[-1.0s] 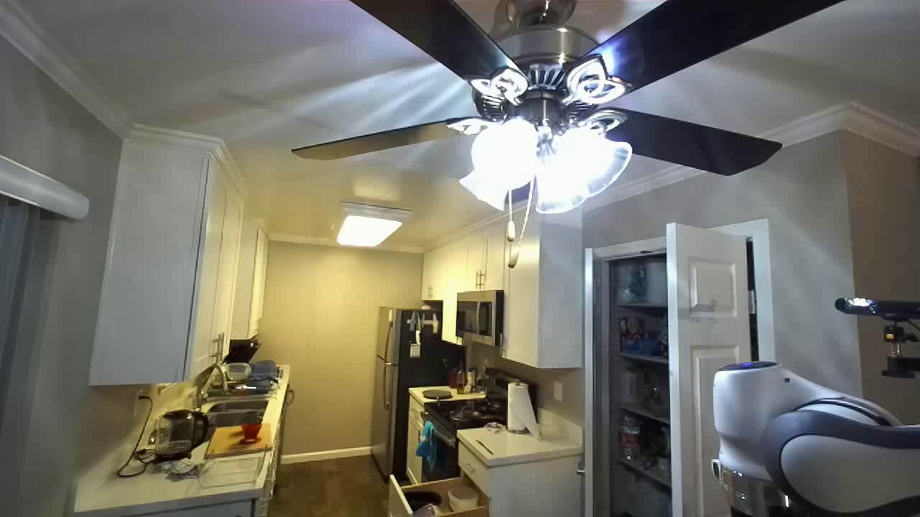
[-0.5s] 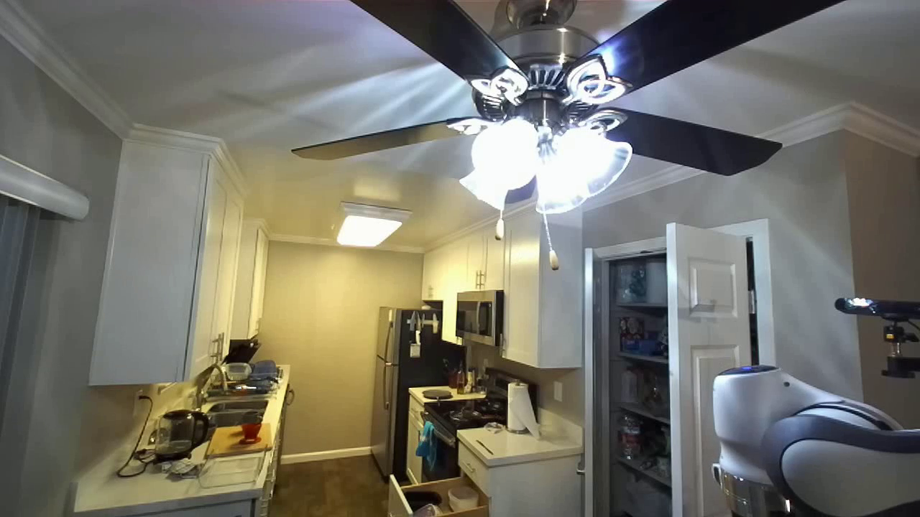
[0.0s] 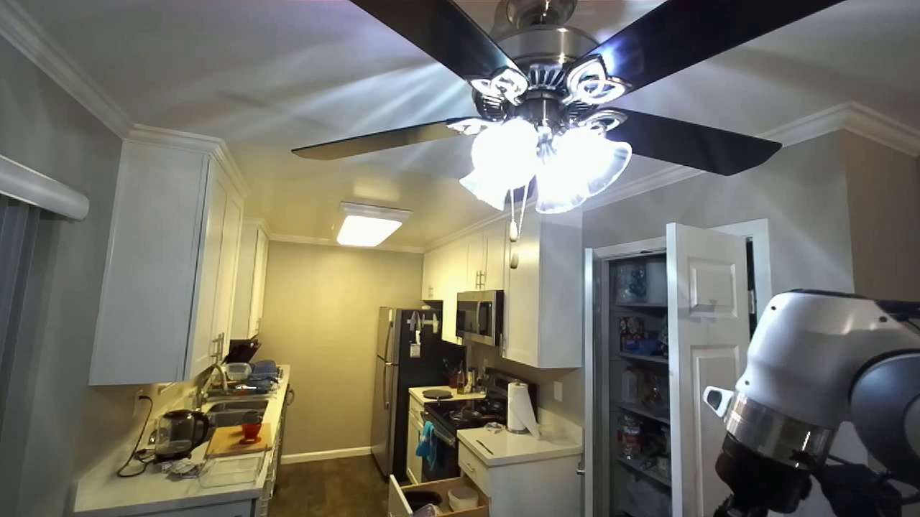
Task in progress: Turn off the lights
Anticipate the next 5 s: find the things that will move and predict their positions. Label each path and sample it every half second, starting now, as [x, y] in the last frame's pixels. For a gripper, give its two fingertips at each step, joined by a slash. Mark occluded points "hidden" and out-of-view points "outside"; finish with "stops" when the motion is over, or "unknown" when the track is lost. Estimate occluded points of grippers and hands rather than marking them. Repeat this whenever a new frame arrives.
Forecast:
long pull chain with teardrop pendant: [523, 225] [546, 231] [523, 225] [534, 227] stops
gripper: outside [630, 449]/[595, 463] [585, 359]/[542, 349] [589, 318]/[551, 300] [588, 325]/[549, 307] [567, 281]/[533, 262] [529, 273]/[499, 264] [539, 250]/[509, 243] [552, 243]/[521, 237] [555, 245]/[524, 243] [551, 249]/[519, 248]

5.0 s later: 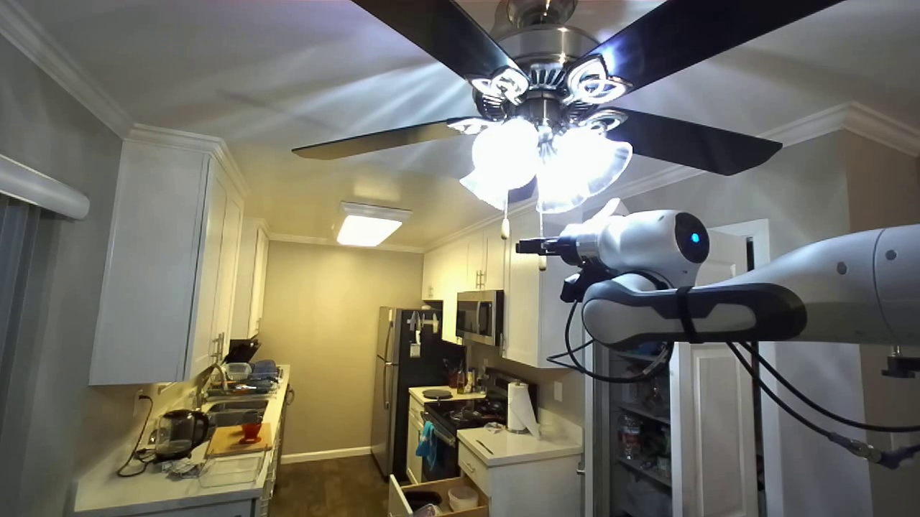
gripper: [551, 249]/[519, 248] [553, 250]/[521, 249] [553, 251]/[521, 250] [544, 252]/[525, 251] [536, 252]/[532, 252] [536, 254]/[531, 254] [536, 258]/[531, 258] [538, 268]/[522, 268] [551, 286]/[520, 287] [571, 308]/[539, 312] [572, 311]/[540, 316]

